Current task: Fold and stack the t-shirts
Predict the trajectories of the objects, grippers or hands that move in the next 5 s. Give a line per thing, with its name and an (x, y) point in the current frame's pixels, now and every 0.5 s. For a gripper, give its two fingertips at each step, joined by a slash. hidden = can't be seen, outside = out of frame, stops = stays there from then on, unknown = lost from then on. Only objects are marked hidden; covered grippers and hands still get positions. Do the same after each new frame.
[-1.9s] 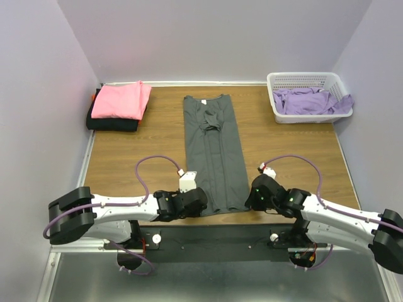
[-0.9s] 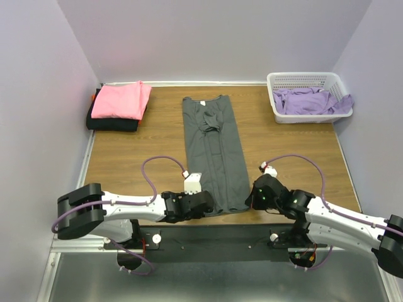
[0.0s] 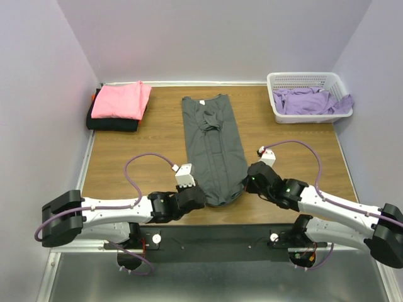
dark grey t-shirt: (213, 150) (212, 143) (211, 139) (211, 135) (211, 134) (209, 131) (209, 128) stops
robot's left gripper: (204, 195)/(204, 195) (195, 177)/(195, 177) (192, 160)/(192, 160) (195, 141)/(195, 141) (191, 136)/(191, 136) (189, 132)/(189, 132) (186, 129)/(188, 128) (178, 121)/(193, 120) (193, 140)/(206, 140) (193, 142)/(206, 142) (193, 149)/(205, 148)
robot's right gripper: (244, 181)/(244, 181) (240, 169)/(240, 169) (234, 153)/(234, 153) (237, 136)/(237, 136) (232, 132)/(232, 132) (230, 129)/(230, 129) (229, 126)/(230, 126) (216, 118)/(232, 117) (204, 142)/(218, 139) (203, 142)/(217, 139) (208, 139)/(222, 137)

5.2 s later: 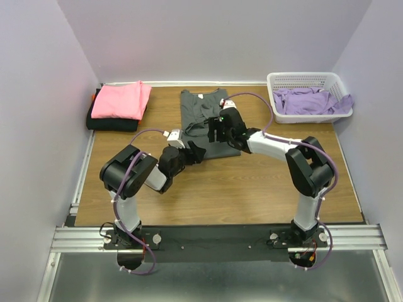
dark grey t-shirt: (208, 125) (208, 125) (207, 126) (207, 129) (207, 132) (207, 133) (207, 133) (207, 133) (207, 134) (209, 135) (213, 143)
robot's left gripper: (193, 149)/(205, 149) (204, 144)/(217, 146) (203, 150)/(216, 151) (201, 153)/(214, 155) (203, 158)/(215, 160) (190, 146)/(205, 147) (180, 163)/(194, 162) (181, 167)/(190, 166) (185, 167)/(190, 167) (189, 163)/(189, 163) (197, 159)/(197, 159)
robot's right gripper: (208, 135)/(223, 133) (203, 134)/(218, 132) (199, 137)/(213, 135) (199, 124)/(213, 123) (203, 115)/(218, 114) (222, 143)/(237, 143) (231, 156)/(245, 156) (235, 159)/(243, 159) (237, 160)/(241, 160) (240, 157)/(240, 157) (247, 148)/(247, 148)

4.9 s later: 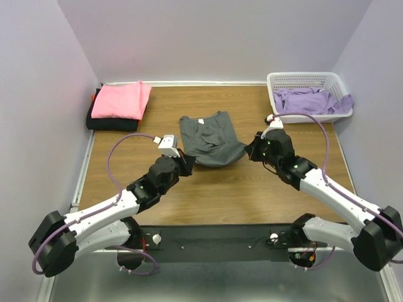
dark grey t-shirt: (212, 140) (214, 147) (214, 144) (216, 142) (216, 138) (216, 133) (214, 135) (210, 137) (214, 146) (217, 153) (217, 150)
robot's left gripper: (194, 157)/(194, 157) (200, 164)/(200, 164) (193, 147)/(193, 147) (191, 142)/(191, 142) (188, 131)/(188, 131) (186, 126)/(186, 126) (186, 129)/(186, 129) (190, 141)/(190, 141) (193, 158)/(193, 158) (193, 156)/(193, 156) (188, 146)/(188, 146)
robot's right gripper: (246, 148)/(246, 148) (250, 145)/(250, 145) (246, 126)/(246, 126) (239, 116)/(239, 116) (236, 106)/(236, 106) (231, 103)/(231, 103) (236, 115)/(236, 115) (244, 138)/(244, 138) (250, 151)/(250, 151) (252, 141)/(252, 141) (247, 129)/(247, 129)

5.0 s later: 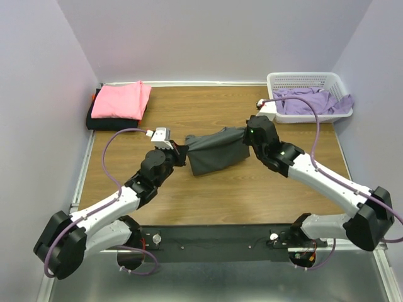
dark grey t-shirt: (217, 150) (217, 139) (212, 138) (212, 138) (212, 138) (212, 138) (211, 138) (208, 138) (198, 131) (178, 120) (156, 109)
robot's left gripper: (188, 146)/(188, 146) (187, 128)/(187, 128) (168, 126)/(185, 124) (175, 140)/(191, 138) (181, 147)/(196, 144) (182, 147)/(197, 143) (189, 144)/(193, 142) (187, 142)/(187, 142) (177, 124)/(177, 124) (161, 106)/(161, 106) (145, 89)/(145, 89)
robot's right gripper: (247, 129)/(247, 129) (243, 111)/(243, 111) (228, 103)/(247, 104) (217, 127)/(234, 124) (215, 135)/(231, 132) (217, 140)/(233, 137) (218, 138)/(234, 135) (221, 134)/(238, 130) (225, 133)/(243, 130) (228, 134)/(247, 131) (230, 133)/(248, 130)

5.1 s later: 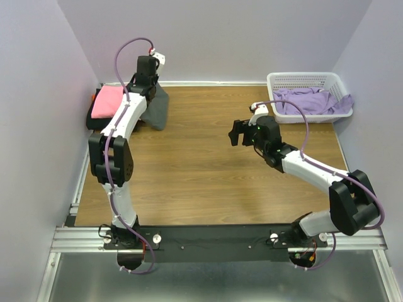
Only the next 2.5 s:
dark grey t-shirt: (152, 107) (142, 87) (132, 89) (124, 100) (120, 101) (120, 101)
robot's left gripper: (140, 86)/(140, 86) (124, 67)/(124, 67) (110, 71)/(110, 71) (92, 84)/(106, 87) (84, 84)/(104, 83) (139, 110)/(160, 108)

